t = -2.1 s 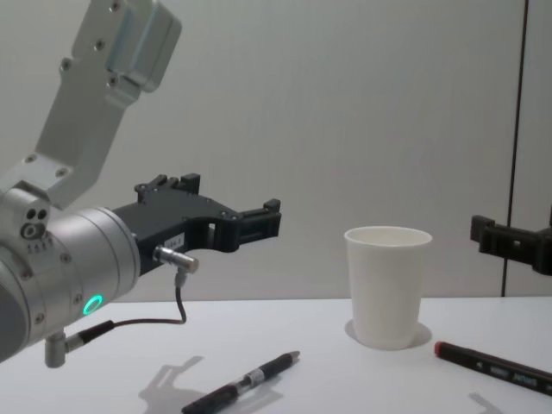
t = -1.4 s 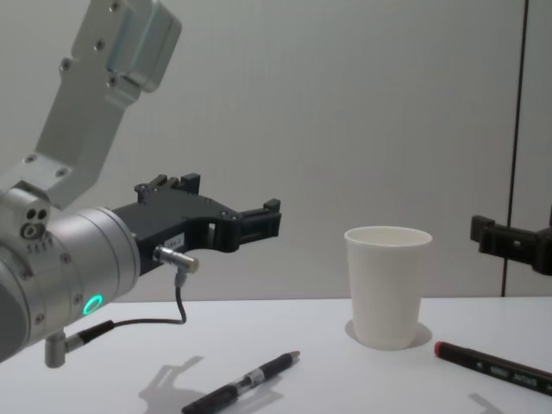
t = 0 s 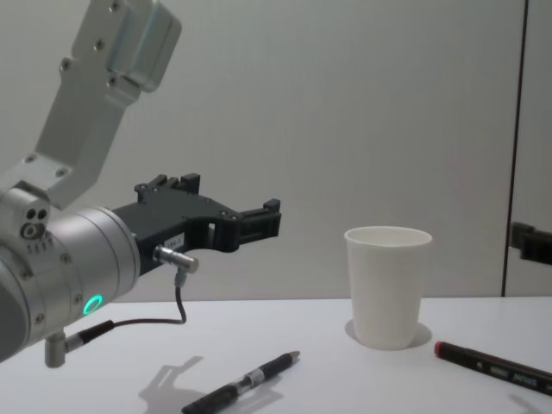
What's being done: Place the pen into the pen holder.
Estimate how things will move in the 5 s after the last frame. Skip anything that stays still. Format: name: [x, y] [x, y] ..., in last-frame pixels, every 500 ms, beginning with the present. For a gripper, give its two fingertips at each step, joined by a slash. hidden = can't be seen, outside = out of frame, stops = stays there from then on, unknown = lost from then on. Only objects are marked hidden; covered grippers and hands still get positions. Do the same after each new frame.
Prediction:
right gripper: [516, 235]/[550, 222] outside outside outside [528, 329]/[550, 303] [506, 357]/[550, 326] [481, 368]/[539, 334] [469, 376]/[527, 344] [470, 382]/[528, 353] stops

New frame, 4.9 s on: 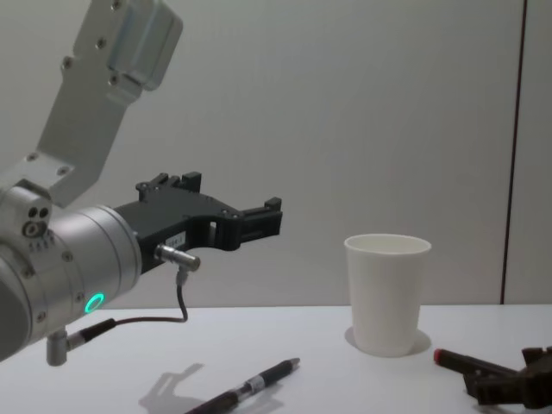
black marker with red ends: [501, 376] [501, 367] [501, 367] [501, 368] [501, 368] [501, 368] [503, 369] [506, 371] [512, 359] [531, 299] [539, 234]
right gripper: [470, 385]/[530, 358] [472, 373]/[532, 346] [474, 366]/[534, 338] [476, 369]/[537, 344] [479, 375]/[541, 351] [481, 379]/[539, 355] [490, 378]/[529, 360] [502, 376]/[521, 364] [509, 363]/[524, 353] [526, 303]/[541, 295] [532, 237]/[547, 229]

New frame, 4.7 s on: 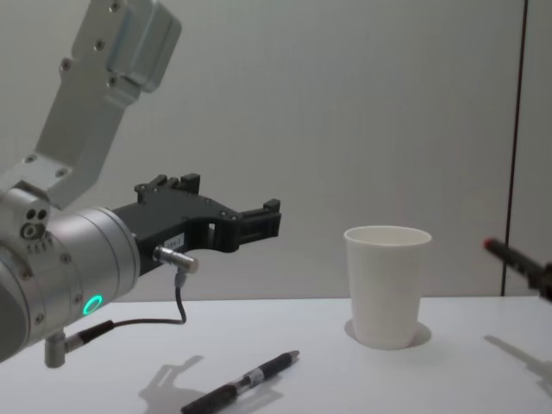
black marker with red ends: [538, 275] [540, 206] [543, 137] [516, 116] [471, 126] [436, 136] [405, 148] [386, 159] [377, 168] [372, 173] [367, 176]
right gripper: [533, 279]/[548, 272] [532, 208]/[546, 200] [531, 137]/[545, 129] [501, 112]/[516, 103] [456, 120]/[472, 111] [422, 131]/[437, 122] [392, 144]/[406, 135] [373, 155]/[388, 146] [364, 165]/[379, 156] [359, 169]/[373, 161] [353, 172]/[367, 163]

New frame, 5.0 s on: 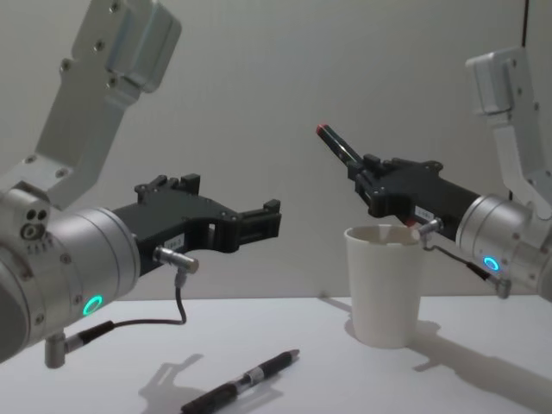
black marker with red ends: [367, 176] [369, 230] [368, 255] [364, 261] [361, 266] stops
right gripper: [353, 172]/[367, 163] [339, 176]/[377, 159] [358, 165]/[409, 146] [397, 144]/[456, 127] [431, 131]/[497, 115] [441, 152]/[510, 138] [457, 182]/[530, 169] [469, 210]/[544, 197] [477, 227]/[550, 214] stops

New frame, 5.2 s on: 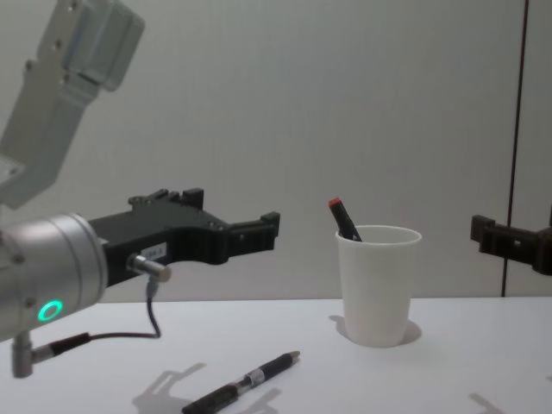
left gripper: [196, 198]/[273, 224] [184, 232]/[258, 260] [191, 271]/[263, 300] [199, 310]/[267, 340] [195, 340]/[262, 370] [188, 361]/[257, 389] [187, 369]/[258, 398] [189, 373]/[259, 402] [195, 375]/[254, 401] [202, 378]/[249, 398] [211, 381]/[245, 396]

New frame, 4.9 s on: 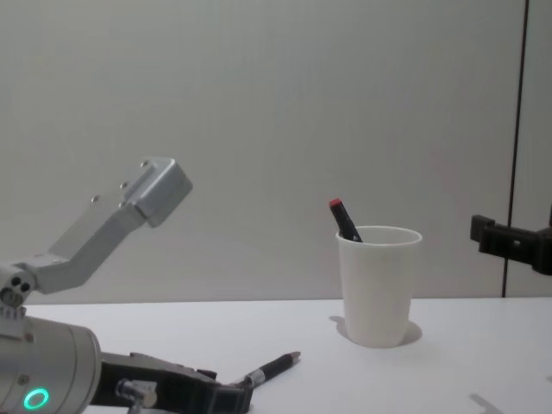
black retractable pen: [240, 385] [243, 387] [245, 381] [244, 346] [241, 302] [236, 222] [263, 144] [304, 81] [385, 53] [423, 47] [432, 45]
left gripper: [209, 380]/[246, 397] [218, 382]/[242, 394] [226, 377]/[240, 385] [225, 341]/[239, 347] [222, 297]/[236, 301] [216, 222]/[229, 223] [238, 148]/[249, 147] [272, 91]/[282, 85] [348, 66]/[359, 57] [389, 59]/[399, 47] [397, 57]/[408, 45]
right gripper: [477, 228]/[550, 215] [477, 228]/[550, 215] [477, 228]/[550, 215] [477, 228]/[550, 215] [477, 228]/[550, 215] [477, 228]/[550, 215] [477, 228]/[550, 215] [477, 228]/[550, 215] [477, 228]/[550, 215] [475, 227]/[550, 215] [463, 218]/[535, 211]

